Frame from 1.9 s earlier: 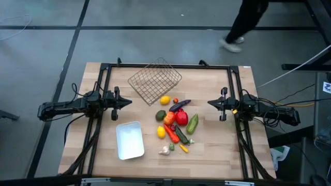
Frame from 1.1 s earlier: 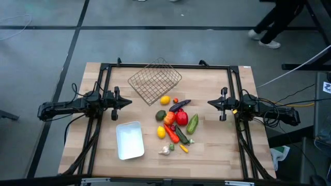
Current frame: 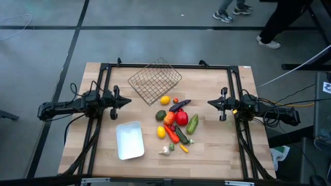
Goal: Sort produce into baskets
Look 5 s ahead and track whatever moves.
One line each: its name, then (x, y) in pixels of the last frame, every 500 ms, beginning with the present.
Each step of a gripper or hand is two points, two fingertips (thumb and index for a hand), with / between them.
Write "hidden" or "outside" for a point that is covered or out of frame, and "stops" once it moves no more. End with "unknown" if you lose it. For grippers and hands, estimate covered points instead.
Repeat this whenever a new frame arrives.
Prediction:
robot's left gripper: (131, 101)/(131, 101) (128, 94)/(128, 96) (128, 89)/(126, 95) (141, 89)/(140, 96) (162, 106)/(161, 114) (168, 125)/(164, 133) (168, 130)/(162, 136) (164, 128)/(158, 132) (165, 131)/(159, 134) (167, 132)/(162, 135) (167, 132)/(163, 135)

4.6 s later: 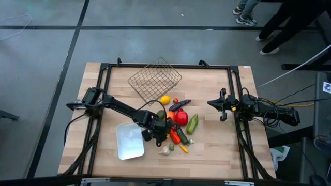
yellow lemon: (165, 133) (166, 134) (168, 133) hidden hidden hidden hidden hidden hidden hidden (134, 131)
robot's left gripper: (167, 132)/(162, 135) (168, 132)/(163, 135) (169, 130)/(164, 133) (159, 129)/(156, 134) (145, 128)/(142, 133) (135, 131)/(133, 136) (134, 131)/(132, 136) (134, 128)/(132, 134) (136, 128)/(134, 135) (131, 126)/(129, 135) (149, 125)/(149, 134)

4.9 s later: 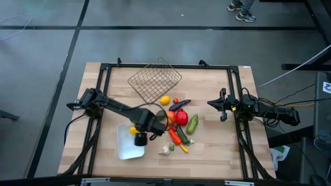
robot's left gripper: (143, 125)/(142, 134) (162, 117)/(164, 125) (159, 116)/(163, 122) (158, 115)/(162, 121) (159, 115)/(163, 121) (159, 114)/(163, 120) (159, 114)/(162, 119) (159, 115)/(162, 119) (157, 118)/(159, 122) (153, 118)/(154, 123) (144, 125)/(145, 130)

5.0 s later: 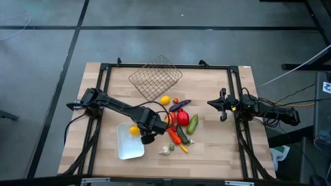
robot's left gripper: (144, 125)/(145, 130) (134, 137)/(135, 143) (132, 142)/(132, 148) (129, 139)/(129, 145) (130, 138)/(131, 143) (131, 138)/(131, 143) (132, 136)/(132, 144) (129, 136)/(130, 145) (128, 132)/(129, 141) (132, 125)/(135, 135) (135, 125)/(137, 134)
robot's right gripper: (207, 103)/(207, 102) (207, 103)/(207, 102) (207, 103)/(207, 102) (207, 103)/(207, 102) (207, 103)/(207, 102) (207, 105)/(207, 102) (207, 106)/(207, 101) (208, 105)/(208, 100) (199, 108)/(199, 99) (195, 119)/(192, 110) (197, 123)/(192, 114)

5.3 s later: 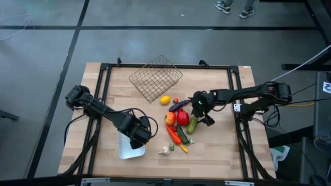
light green cucumber: (192, 124) (193, 125) (193, 125) (188, 118) (182, 109) (175, 100) (167, 84) (162, 77) (158, 71) (154, 68) (153, 72)
human hand: outside outside outside outside outside outside outside (178, 184)/(173, 175) (175, 183)/(170, 173) (172, 181)/(167, 170) (170, 180)/(164, 168)
robot's left gripper: (135, 125)/(138, 134) (136, 125)/(139, 134) (136, 125)/(139, 134) (137, 126)/(140, 135) (138, 126)/(141, 135) (139, 123)/(142, 133) (140, 123)/(143, 132) stops
robot's right gripper: (197, 123)/(192, 115) (198, 128)/(192, 120) (197, 127)/(193, 121) (197, 126)/(194, 121) (193, 118)/(189, 112) (179, 96)/(176, 90) (168, 81)/(167, 75) (166, 77)/(165, 71) (161, 70)/(160, 64) (157, 73)/(156, 67) (155, 74)/(155, 68)

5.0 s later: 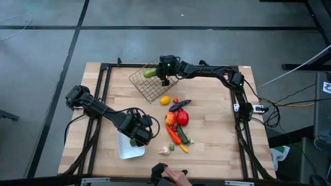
light green cucumber: (153, 72) (153, 72) (153, 71) (153, 70) (154, 70) (153, 71) (155, 75) (157, 79) (158, 82) stops
human hand: (170, 180)/(164, 168) (170, 180)/(164, 168) (170, 181)/(166, 171) (171, 182)/(168, 173) (172, 182)/(170, 172) (174, 182)/(172, 171) outside outside outside outside outside
robot's left gripper: (142, 121)/(145, 130) (142, 121)/(145, 130) (142, 121)/(145, 130) (142, 121)/(145, 130) (142, 120)/(145, 129) (142, 120)/(145, 129) (142, 120)/(145, 129) (146, 116)/(150, 125) (162, 110)/(164, 120) (165, 109)/(169, 116) (165, 114)/(172, 118)
robot's right gripper: (155, 74)/(155, 68) (155, 74)/(155, 68) (155, 74)/(155, 68) (155, 73)/(157, 68) (156, 73)/(159, 66) (158, 74)/(160, 66) (161, 70)/(163, 62) (173, 74)/(174, 66) (191, 81)/(191, 73) (200, 92)/(201, 84) (197, 95)/(199, 87)

